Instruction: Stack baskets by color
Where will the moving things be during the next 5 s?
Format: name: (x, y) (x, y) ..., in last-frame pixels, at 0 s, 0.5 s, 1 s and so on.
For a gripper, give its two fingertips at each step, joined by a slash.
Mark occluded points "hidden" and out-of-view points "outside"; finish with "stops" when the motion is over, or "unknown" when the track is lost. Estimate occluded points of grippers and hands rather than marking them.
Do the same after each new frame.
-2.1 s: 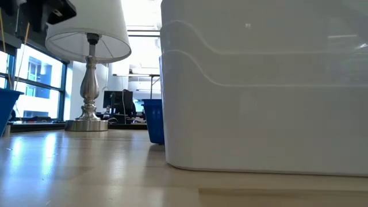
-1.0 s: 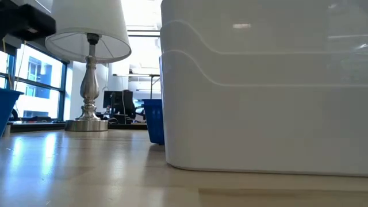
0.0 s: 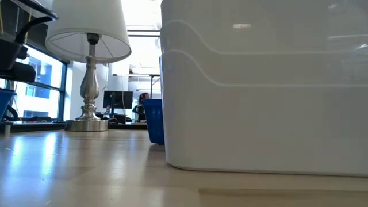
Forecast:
blue slotted plastic basket: (0, 116) (11, 97) (51, 39) (101, 28) (138, 24) (157, 27) (170, 35) (175, 56) (174, 76) (173, 87) (173, 104)
blue slotted plastic basket: (185, 122) (185, 122) (185, 122) (185, 122) (185, 122) (185, 122) (185, 122) (185, 122) (185, 122) (180, 122) (176, 122)
black robot gripper: outside outside (49, 17)/(45, 17) (94, 25)/(91, 25) (125, 30)/(122, 32) (143, 39)/(139, 40) (156, 50)/(153, 51) (162, 70)/(160, 71) (161, 86)/(159, 87) (162, 95)/(159, 95) (162, 103)/(159, 104)

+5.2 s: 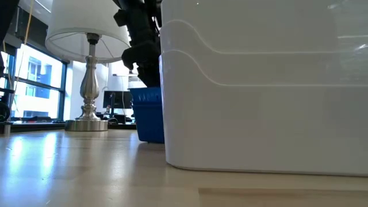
black robot gripper: (162, 106)/(159, 106) (156, 101)/(160, 102) (149, 90)/(155, 93) (117, 102)/(124, 101) (132, 105)/(139, 103) (146, 108)/(153, 106) (157, 105)/(162, 103) (149, 80)/(148, 77) (136, 61)/(125, 65) (120, 51)/(98, 65) (106, 58)/(84, 73)

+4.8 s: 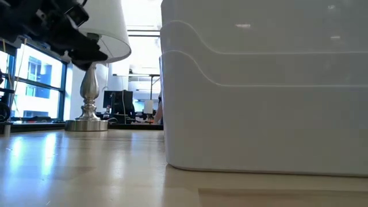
black robot gripper: (108, 58)/(86, 71) (103, 59)/(80, 77) stops

